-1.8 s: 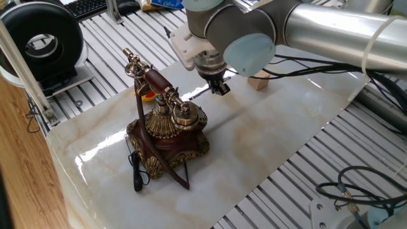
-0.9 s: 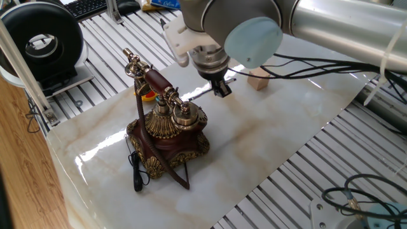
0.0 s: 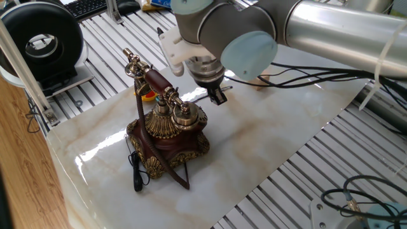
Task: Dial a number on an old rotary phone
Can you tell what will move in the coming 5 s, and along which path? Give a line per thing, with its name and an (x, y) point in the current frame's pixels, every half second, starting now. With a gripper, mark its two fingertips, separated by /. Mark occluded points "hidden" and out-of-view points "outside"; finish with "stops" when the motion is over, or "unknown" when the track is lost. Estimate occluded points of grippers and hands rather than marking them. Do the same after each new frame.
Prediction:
thin black pen: (209, 95) (211, 93) (215, 87) (221, 82) (227, 78) (232, 75) (237, 74) (241, 75) (244, 77) (241, 79) (240, 80)
gripper: (212, 98)/(212, 97) (213, 96)/(213, 95) (220, 87)/(219, 87) (225, 88)/(224, 88) (230, 79)/(230, 79) (234, 74)/(234, 74) (241, 75)/(240, 75) (244, 76)/(244, 76) (247, 78)/(247, 77) (250, 86)/(241, 71) (250, 86)/(240, 71)

